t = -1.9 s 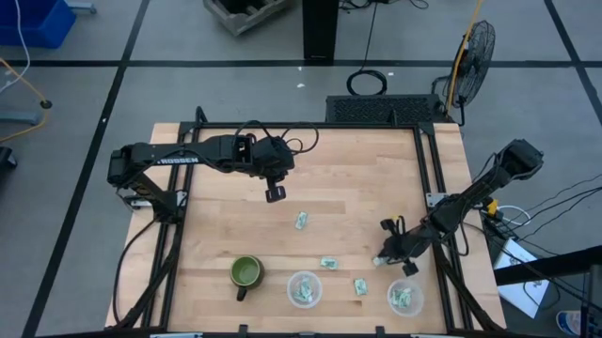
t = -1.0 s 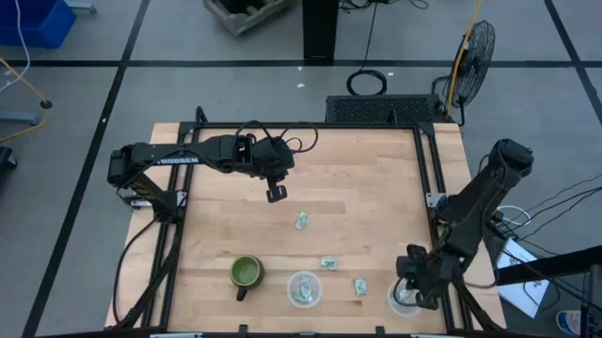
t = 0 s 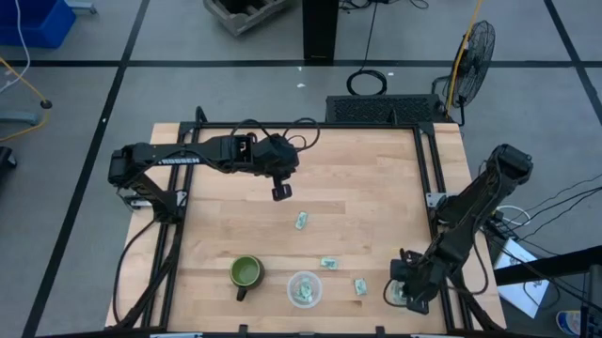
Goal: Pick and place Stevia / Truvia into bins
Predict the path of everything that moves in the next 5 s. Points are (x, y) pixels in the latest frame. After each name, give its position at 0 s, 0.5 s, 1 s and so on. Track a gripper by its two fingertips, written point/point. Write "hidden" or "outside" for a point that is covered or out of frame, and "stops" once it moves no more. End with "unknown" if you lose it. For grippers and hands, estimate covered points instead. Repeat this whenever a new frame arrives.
green sweetener packet: (301, 221) (301, 221) (301, 221) (301, 221) hidden hidden hidden (298, 241) (300, 253) (302, 268) (305, 283)
robot's left gripper: (295, 169)/(295, 170) (284, 188)/(284, 189) (298, 206)/(298, 208) (301, 218)/(302, 227) (301, 220)/(303, 229) (299, 223)/(300, 230) (296, 224)/(296, 225) (298, 232)/(298, 233) (299, 286)/(298, 287) (306, 292)/(305, 296) (314, 272)/(313, 277)
robot's right gripper: (403, 297)/(403, 293) (377, 255)/(376, 250) (387, 227)/(387, 223) (372, 223)/(371, 220) (367, 202)/(367, 200) stops

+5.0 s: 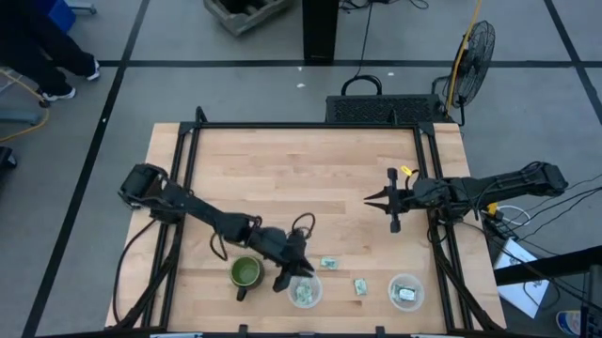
robot's left gripper: (314, 272)/(313, 277) (316, 242)/(315, 247) (315, 238)/(315, 243) (316, 238)/(315, 244) (321, 230)/(320, 236) (324, 227)/(324, 233) (329, 225)/(328, 230) (333, 201)/(333, 207) stops
robot's right gripper: (365, 201)/(365, 198) (365, 201)/(365, 198) (362, 206)/(362, 198) (354, 205)/(354, 196) (358, 224)/(356, 215) (359, 238)/(355, 230) (356, 238)/(352, 230) (358, 267)/(352, 259) (357, 289)/(351, 282) (361, 291)/(356, 283) (362, 295)/(357, 287)

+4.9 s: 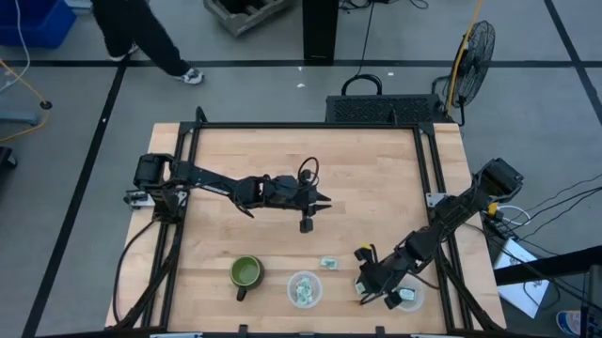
green sweetener packet: (360, 286) (360, 286) (360, 286) hidden hidden hidden hidden hidden hidden (401, 290) (401, 290)
robot's left gripper: (331, 200)/(331, 206) (331, 200)/(331, 205) (331, 200)/(331, 206) (328, 203)/(328, 209) (328, 203)/(328, 209) (328, 203)/(328, 209) (328, 203)/(328, 209) (328, 203)/(328, 208) (322, 222)/(321, 228) (330, 235)/(329, 240) (341, 263)/(340, 268)
robot's right gripper: (362, 292)/(357, 284) (362, 298)/(357, 290) (363, 284)/(360, 276) (360, 286)/(356, 278) (358, 283)/(357, 279) (376, 282)/(376, 282) (410, 288)/(410, 287) (400, 294)/(400, 288) (399, 295)/(399, 290) (382, 272)/(380, 265) (365, 222)/(365, 215)

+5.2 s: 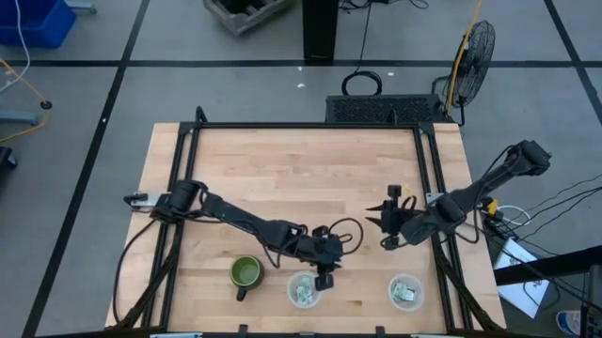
green sweetener packet: (304, 285) (304, 285) (305, 289) (306, 293) (307, 291) (311, 284) (311, 284) (311, 284) (312, 280) (314, 275) hidden
clear plastic cup: (304, 289) (304, 289) (304, 292) (305, 294) (305, 292) (309, 285) (310, 285) (310, 284) (311, 281) (313, 276) (313, 275)
robot's left gripper: (341, 262)/(341, 267) (336, 258)/(337, 263) (337, 264)/(337, 270) (334, 262)/(334, 270) (337, 251)/(337, 264) (338, 252)/(338, 258) (340, 249)/(340, 254) (341, 242)/(339, 254) (342, 243)/(340, 254) (340, 248)/(339, 250) (338, 250)/(338, 251)

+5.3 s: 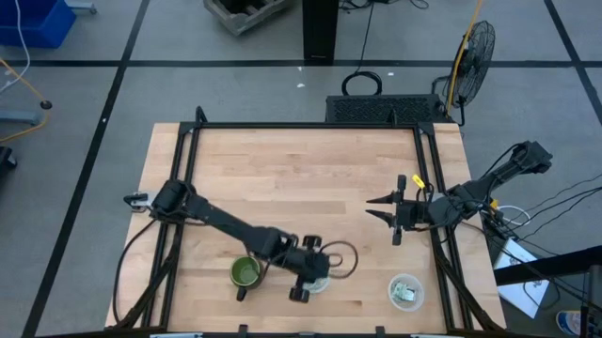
robot's left gripper: (323, 274)/(323, 275) (323, 265)/(322, 272) (313, 251)/(312, 260) (260, 211)/(262, 220) (215, 183)/(218, 191) (214, 187)/(216, 194) (222, 201)/(221, 210) (227, 194)/(226, 203) (231, 185)/(231, 193) stops
robot's right gripper: (367, 209)/(368, 201) (367, 209)/(368, 201) (367, 206)/(368, 198) (384, 186)/(386, 178) (398, 191)/(398, 183) (395, 194)/(395, 187) (395, 194)/(395, 186) (397, 189)/(397, 181) (396, 178)/(397, 170) (391, 182)/(393, 174) (382, 203)/(382, 196)

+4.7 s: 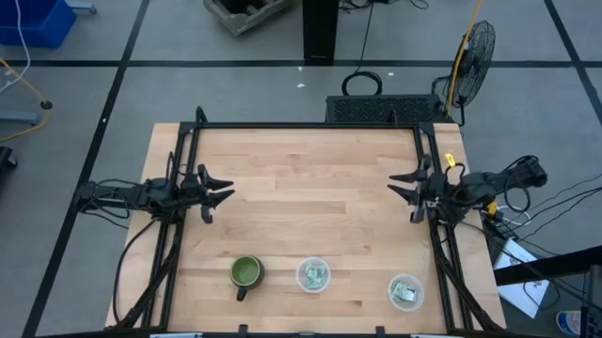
robot's right gripper: (389, 184)/(390, 177) (379, 211)/(378, 204) (376, 215)/(375, 209) (374, 218)/(373, 212) (374, 220)/(373, 214) (374, 220)/(373, 214) (374, 220)/(373, 214) (377, 216)/(376, 210) (380, 214)/(380, 207) stops

